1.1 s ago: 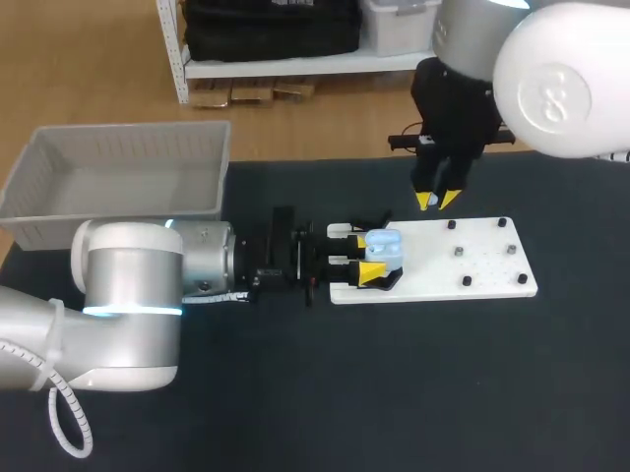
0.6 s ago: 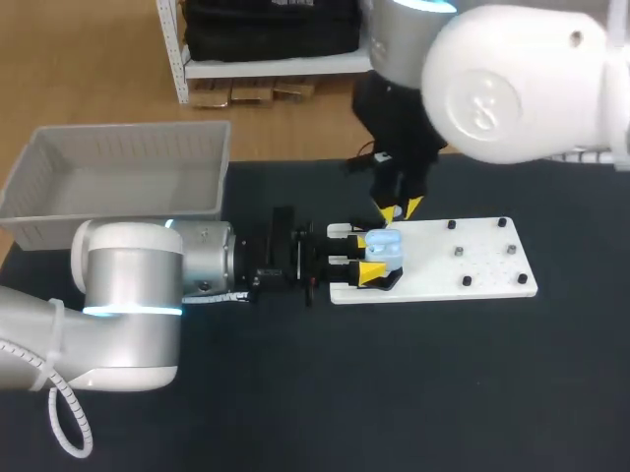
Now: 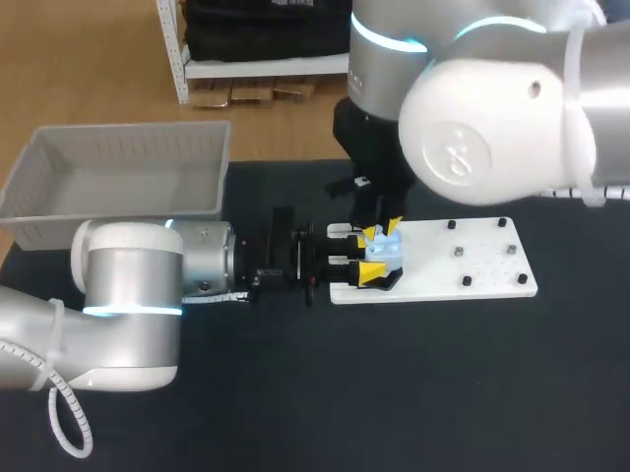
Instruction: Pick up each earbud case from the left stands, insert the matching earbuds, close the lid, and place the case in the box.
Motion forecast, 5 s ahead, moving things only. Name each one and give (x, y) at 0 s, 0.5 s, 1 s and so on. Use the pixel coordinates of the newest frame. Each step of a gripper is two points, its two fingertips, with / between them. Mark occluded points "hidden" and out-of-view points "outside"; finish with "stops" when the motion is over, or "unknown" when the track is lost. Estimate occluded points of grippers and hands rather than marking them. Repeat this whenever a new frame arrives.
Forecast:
light blue earbud: (378, 231) (380, 241) (381, 242) (381, 241) (380, 242) (380, 245) (379, 247) stops
robot's right gripper: (373, 237)/(384, 233) (375, 248)/(386, 244) (377, 248)/(387, 245) (376, 247)/(386, 243) (375, 247)/(386, 244) (375, 250)/(385, 247) (375, 253)/(385, 250) (358, 253)/(388, 242) (372, 214)/(432, 204) (390, 211)/(449, 208) (389, 235)/(446, 232)

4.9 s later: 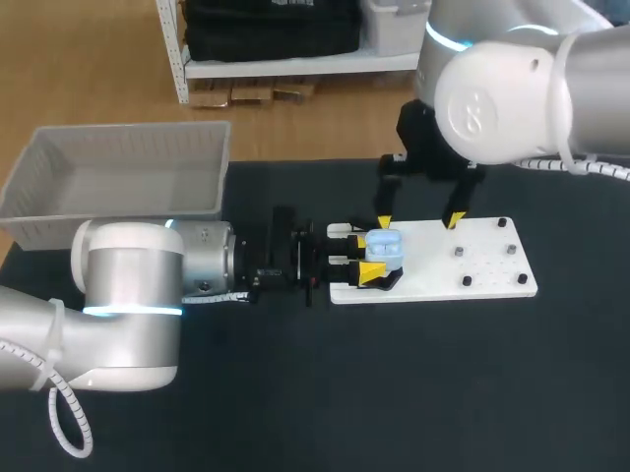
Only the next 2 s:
light blue earbud case: (384, 250) (381, 249) (379, 249) (294, 188) (225, 140)
robot's left gripper: (382, 253)/(383, 265) (382, 253)/(383, 265) (377, 246)/(378, 259) (300, 188)/(303, 202) (197, 132)/(202, 146)
robot's right gripper: (389, 231)/(446, 227) (391, 242)/(448, 240) (409, 204)/(467, 207) (419, 209)/(477, 213) (419, 210)/(477, 213)

